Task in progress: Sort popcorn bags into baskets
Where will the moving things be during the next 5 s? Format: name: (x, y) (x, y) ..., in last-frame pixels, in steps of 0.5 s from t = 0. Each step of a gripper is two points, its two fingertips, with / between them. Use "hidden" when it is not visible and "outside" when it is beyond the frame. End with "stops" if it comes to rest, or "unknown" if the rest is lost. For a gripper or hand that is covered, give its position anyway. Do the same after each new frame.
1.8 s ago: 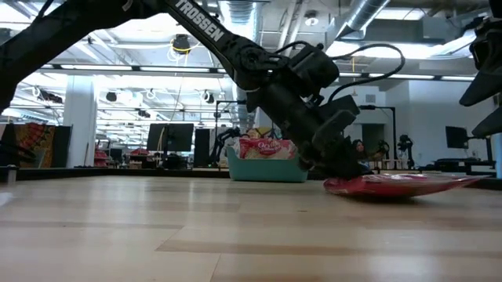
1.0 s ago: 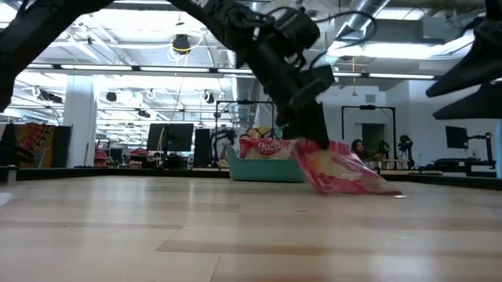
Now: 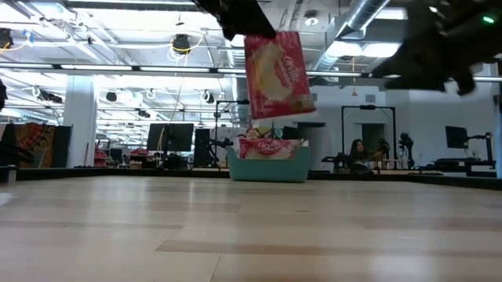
pinkish-red popcorn bag: (278, 77) (279, 60) (275, 57) (279, 63) (283, 68) (289, 73) (284, 86) (276, 99) (271, 112) (276, 132) (273, 146)
robot's left gripper: (277, 35)/(277, 35) (278, 20)/(278, 20) (276, 13)/(276, 13) (279, 3)/(279, 3) (261, 41)/(262, 39) (288, 36)/(289, 28) (280, 65)/(279, 65) (271, 77)/(271, 77) (265, 84)/(265, 84) (270, 104)/(270, 104) (267, 126)/(267, 126)
robot's right gripper: (373, 72)/(387, 84) (314, 75)/(325, 81) (296, 60)/(301, 72) (295, 67)/(296, 70) (314, 71)/(314, 72) (324, 66)/(324, 66) (309, 83)/(309, 83) (289, 81)/(290, 81) stops

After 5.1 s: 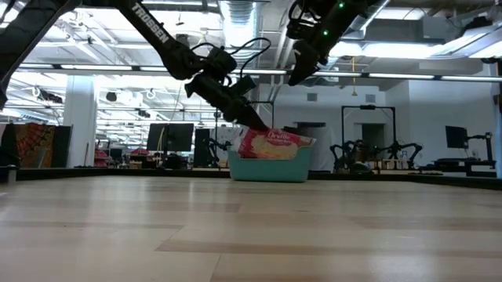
robot's left gripper: (268, 127)/(268, 127) (270, 121)/(270, 121) (262, 134)/(262, 134) (256, 139)/(255, 140) (258, 126)/(256, 127) (263, 134)/(261, 134) (263, 103)/(263, 101) (277, 96)/(274, 91) (273, 98)/(272, 94) (271, 75)/(270, 68) (257, 95)/(257, 93)
robot's right gripper: (288, 84)/(291, 84) (285, 91)/(287, 92) (279, 101)/(282, 102) (270, 117)/(273, 119) (277, 136)/(280, 137) (280, 135)/(284, 136) (287, 129)/(291, 130) (333, 130)/(337, 134) (403, 145)/(403, 151) outside outside

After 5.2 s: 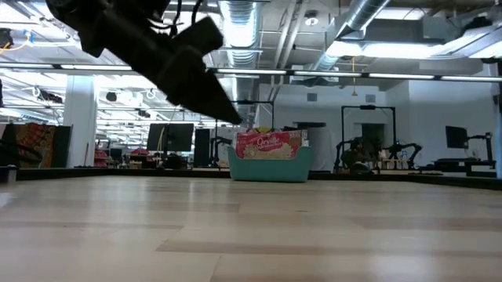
red butter popcorn bag: hidden (497, 219) (383, 193) (376, 192) (358, 185) (358, 157) (343, 117) (328, 76) (310, 54) (282, 94) (272, 123)
robot's left gripper: (243, 118)/(244, 118) (230, 134)/(231, 136) (239, 125)/(241, 127) (240, 125)/(243, 126) (242, 128)/(244, 128) (248, 92)/(247, 94) (260, 76)/(257, 77) (274, 38)/(271, 33) (272, 42)/(272, 42) (252, 80)/(252, 80) (251, 106)/(251, 106)
robot's right gripper: outside outside (345, 112)/(346, 113) (436, 180)/(412, 175) (420, 225)/(408, 213) (393, 125)/(393, 125) (391, 17)/(391, 17) (371, 9)/(371, 10) (354, 5)/(354, 7) (333, 51)/(340, 54) (332, 65)/(340, 66)

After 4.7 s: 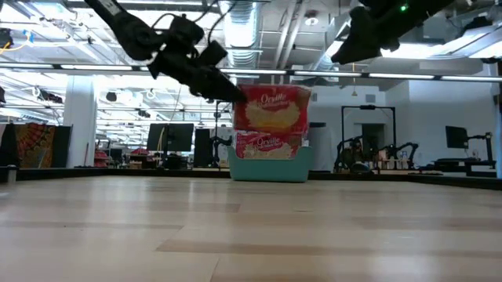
red butter popcorn bag: (271, 109) (272, 132) (270, 136) (270, 142) (271, 149) stops
robot's left gripper: (248, 97)/(248, 97) (251, 118)/(251, 118) (248, 126)/(247, 126) (250, 132)/(250, 132) (246, 147)/(247, 147) (246, 145)/(247, 145) (244, 138)/(246, 135) (232, 102)/(233, 98) (231, 82)/(231, 78) (223, 68)/(223, 65) (190, 38)/(190, 38)
robot's right gripper: (332, 59)/(340, 61) (333, 67)/(340, 68) (332, 71)/(340, 72) (332, 71)/(340, 72) (333, 72)/(339, 73) (333, 72)/(340, 74) (334, 77)/(341, 81) (303, 139)/(308, 143) (302, 154)/(306, 157) (300, 99)/(301, 101) outside

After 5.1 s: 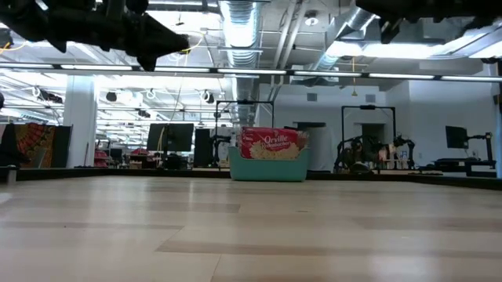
robot's left gripper: (189, 41)/(189, 41) (169, 47)/(169, 47) (150, 69)/(150, 69) (138, 68)/(138, 68) (137, 82)/(137, 82) (137, 84)/(137, 84) stops
robot's right gripper: outside (369, 10)/(369, 11) (382, 11)/(382, 11) (388, 29)/(388, 29) (399, 34)/(398, 35) (400, 48)/(397, 51) (401, 77)/(399, 78) (404, 88)/(401, 89) stops

